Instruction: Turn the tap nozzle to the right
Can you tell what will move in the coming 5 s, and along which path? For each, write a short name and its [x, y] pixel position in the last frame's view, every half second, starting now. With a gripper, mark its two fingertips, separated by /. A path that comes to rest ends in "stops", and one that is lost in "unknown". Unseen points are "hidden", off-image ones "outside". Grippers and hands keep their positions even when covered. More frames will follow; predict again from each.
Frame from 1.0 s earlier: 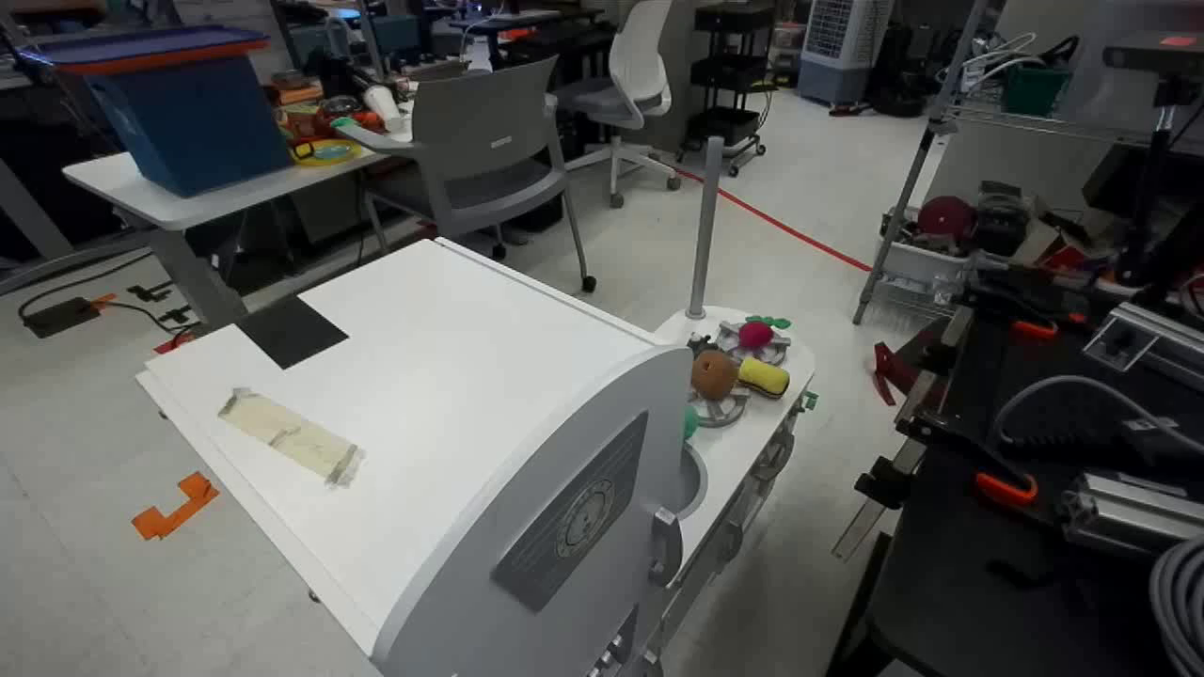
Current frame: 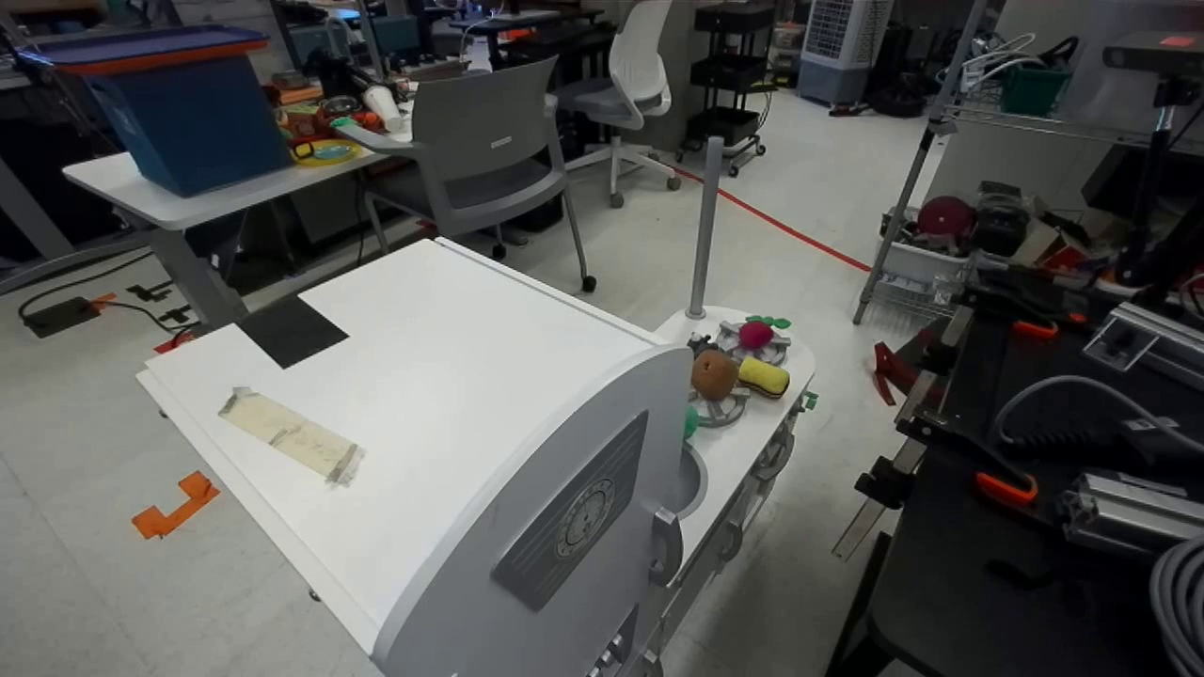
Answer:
gripper: outside [880, 92]/[850, 126] [754, 247]/[719, 278] [691, 330]/[655, 363] [664, 366]/[630, 401] [650, 380]/[617, 418] [634, 384]/[604, 421] [628, 388]/[616, 402] [632, 378]/[629, 381] [632, 371]/[629, 374] [653, 354]/[632, 376]

